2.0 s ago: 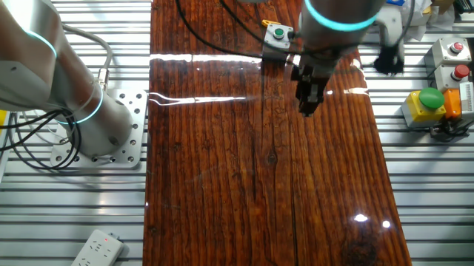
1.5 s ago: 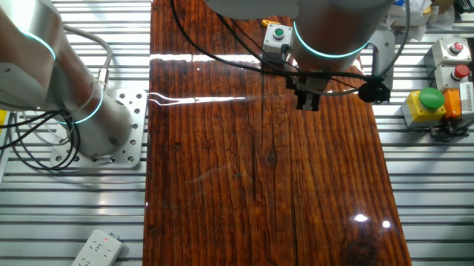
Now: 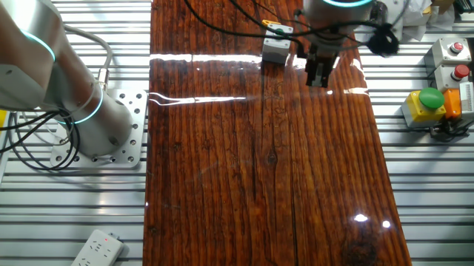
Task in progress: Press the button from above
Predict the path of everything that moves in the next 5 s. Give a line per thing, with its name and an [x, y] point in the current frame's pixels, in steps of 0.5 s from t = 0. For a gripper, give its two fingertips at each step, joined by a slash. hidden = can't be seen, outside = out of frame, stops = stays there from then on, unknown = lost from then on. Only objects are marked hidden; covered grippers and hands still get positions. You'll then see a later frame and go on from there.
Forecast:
gripper: [314, 81]/[314, 81] [311, 76]/[311, 76] [307, 70]/[307, 70] [307, 64]/[307, 64] [314, 55]/[314, 55] stops

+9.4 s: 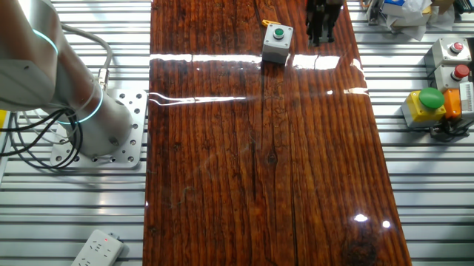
gripper: [312, 48]/[312, 48] [302, 39]/[302, 39] [302, 26]/[302, 26] [299, 24]/[299, 24] [296, 22]/[296, 22] [293, 22]/[293, 22] [289, 22]/[289, 22] [287, 22]/[287, 22] [286, 23]/[286, 23] stops

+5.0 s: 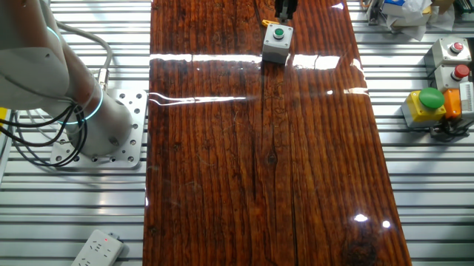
gripper: [284, 25]/[284, 25] [284, 25]/[284, 25] [283, 26]/[283, 26] [283, 28]/[283, 28] [283, 30]/[283, 30] [282, 30]/[282, 30] [280, 31]/[280, 31] stops

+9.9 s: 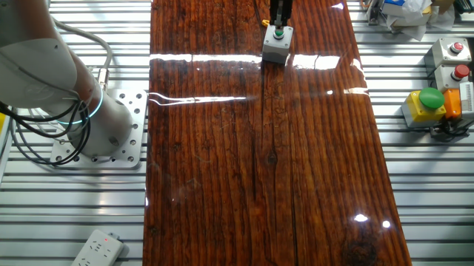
gripper: [280, 31]/[280, 31] [281, 29]/[280, 32] [281, 28]/[280, 34] stops

